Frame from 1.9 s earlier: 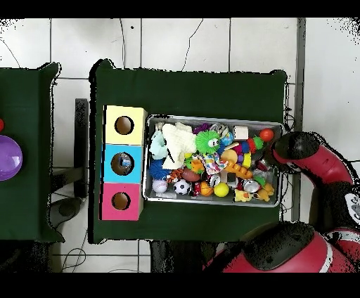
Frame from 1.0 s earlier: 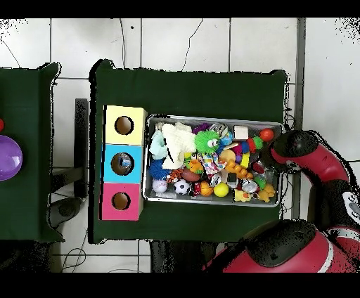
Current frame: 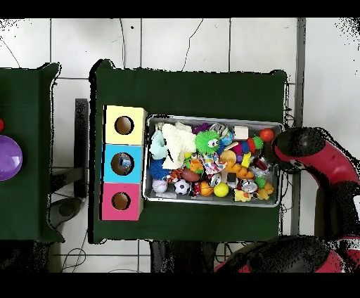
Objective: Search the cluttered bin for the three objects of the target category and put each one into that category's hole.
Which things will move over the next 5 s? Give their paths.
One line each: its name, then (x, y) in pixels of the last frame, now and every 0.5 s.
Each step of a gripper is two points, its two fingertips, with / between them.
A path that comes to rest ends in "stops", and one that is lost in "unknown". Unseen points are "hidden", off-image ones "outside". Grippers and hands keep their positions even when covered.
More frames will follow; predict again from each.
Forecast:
crushed silver can: (259, 165) (254, 148) (240, 137) (212, 132) (180, 135) (153, 137) (142, 137) (127, 133) (112, 135) (105, 138) (114, 142)
gripper: (254, 165)/(255, 163) (253, 146)/(255, 144) (243, 133)/(245, 131) (218, 127)/(220, 124) (189, 129)/(192, 127) (156, 134)/(158, 132) (144, 133)/(146, 131) (137, 129)/(139, 127) (112, 132)/(114, 130) (105, 136)/(107, 133) (114, 140)/(115, 137)

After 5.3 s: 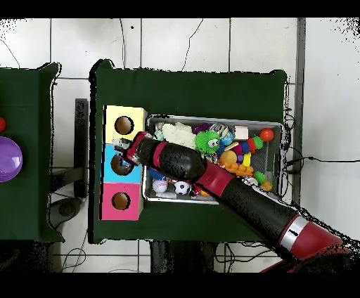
crushed silver can: (119, 145) (117, 152) (116, 153) (117, 155) (119, 160) (120, 161) (123, 163) stops
gripper: (119, 144)/(120, 141) (114, 149)/(115, 146) (112, 152)/(113, 149) (116, 155)/(117, 152) (117, 159)/(118, 156) (116, 161)/(118, 156) (114, 166)/(119, 155) (117, 169)/(121, 158) (124, 171)/(127, 160) (128, 170)/(131, 159) (141, 164)/(146, 153)

